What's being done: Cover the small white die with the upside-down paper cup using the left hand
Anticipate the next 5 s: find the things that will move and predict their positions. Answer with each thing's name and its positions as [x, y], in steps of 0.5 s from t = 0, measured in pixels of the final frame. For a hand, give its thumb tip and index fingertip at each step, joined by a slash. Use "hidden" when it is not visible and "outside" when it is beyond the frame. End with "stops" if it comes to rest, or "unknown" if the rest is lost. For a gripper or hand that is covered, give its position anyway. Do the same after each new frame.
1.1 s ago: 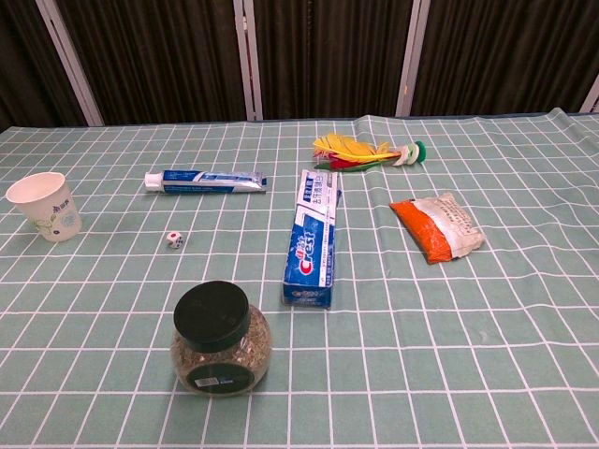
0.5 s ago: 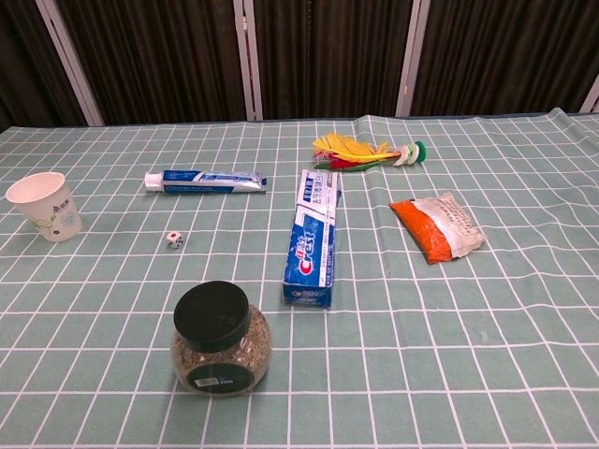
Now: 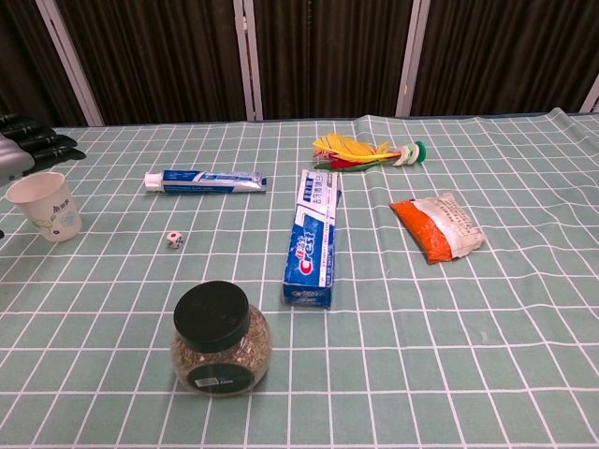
floral paper cup: [46, 207] [44, 207] [46, 205] [68, 213] [106, 239] [121, 248] [125, 242] [118, 251] [114, 255] [112, 246] [124, 213]
left robot hand: [2, 235]/[85, 156] [26, 232]/[83, 185] [36, 223]/[64, 191] [60, 226]/[78, 195] [100, 248]/[117, 220] [102, 261]/[143, 211] [89, 256]/[160, 169] [105, 280]/[174, 213] [117, 296]/[152, 255] [123, 283]/[148, 241] [146, 234]/[157, 192]

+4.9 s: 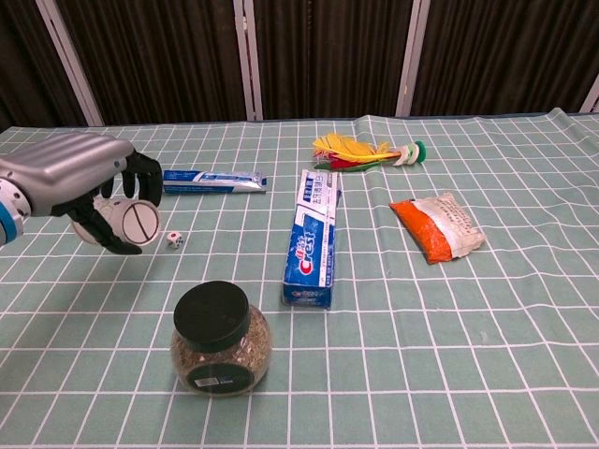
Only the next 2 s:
floral paper cup: [114, 221] [162, 183] [165, 206] [169, 223] [169, 223]
left robot hand: [140, 251]/[154, 205] [170, 168]/[168, 140] [171, 188]/[167, 163] [164, 202]/[159, 152] [122, 171]/[120, 102]

